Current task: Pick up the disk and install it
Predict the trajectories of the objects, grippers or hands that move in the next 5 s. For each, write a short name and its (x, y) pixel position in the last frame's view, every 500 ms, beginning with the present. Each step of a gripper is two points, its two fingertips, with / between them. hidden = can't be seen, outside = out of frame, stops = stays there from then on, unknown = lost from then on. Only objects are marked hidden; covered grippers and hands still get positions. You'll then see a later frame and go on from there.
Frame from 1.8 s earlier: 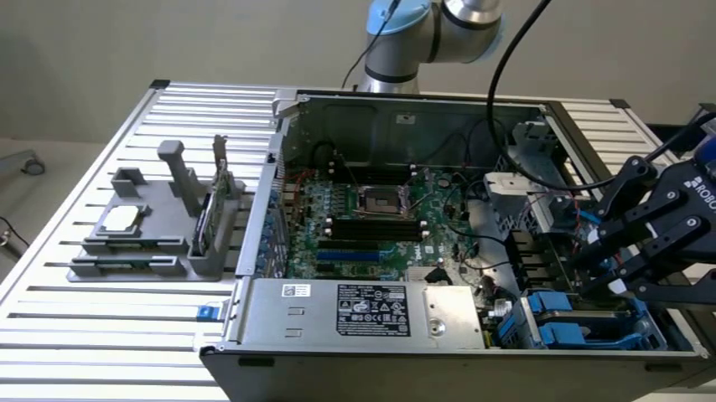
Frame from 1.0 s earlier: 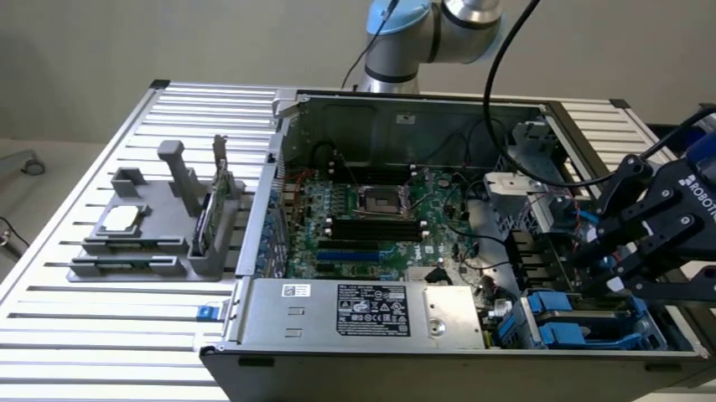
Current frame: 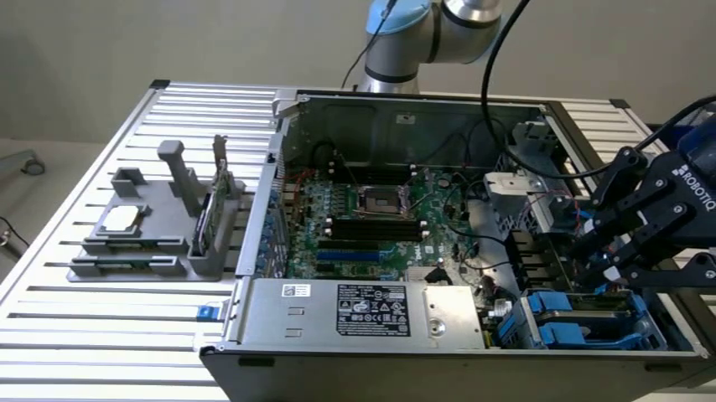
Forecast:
gripper: (580, 286)/(570, 261) (580, 284)/(570, 259) (582, 283)/(572, 258) (584, 282)/(574, 257) (585, 282)/(576, 257) (588, 283)/(578, 258) (590, 285)/(581, 260) (589, 277)/(585, 268) (589, 276)/(586, 270) (588, 280)/(585, 274) (587, 288)/(585, 282)

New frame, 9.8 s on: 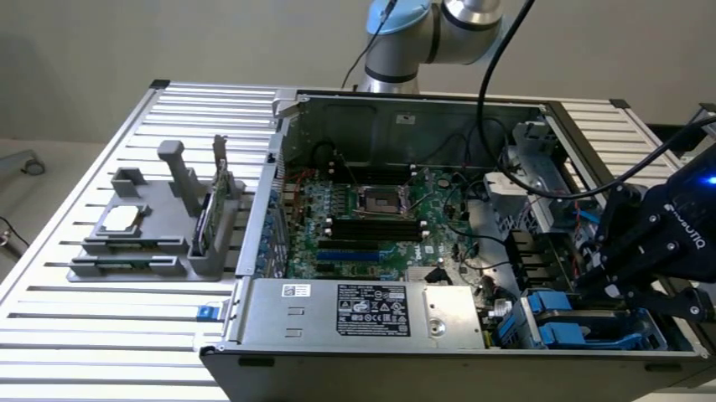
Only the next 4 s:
gripper: (585, 297)/(582, 291) (584, 298)/(582, 292) (584, 299)/(581, 292) (584, 300)/(581, 293) (584, 300)/(581, 294) (585, 302)/(581, 292) (590, 306)/(581, 286) (591, 306)/(582, 285) (576, 307)/(567, 286)

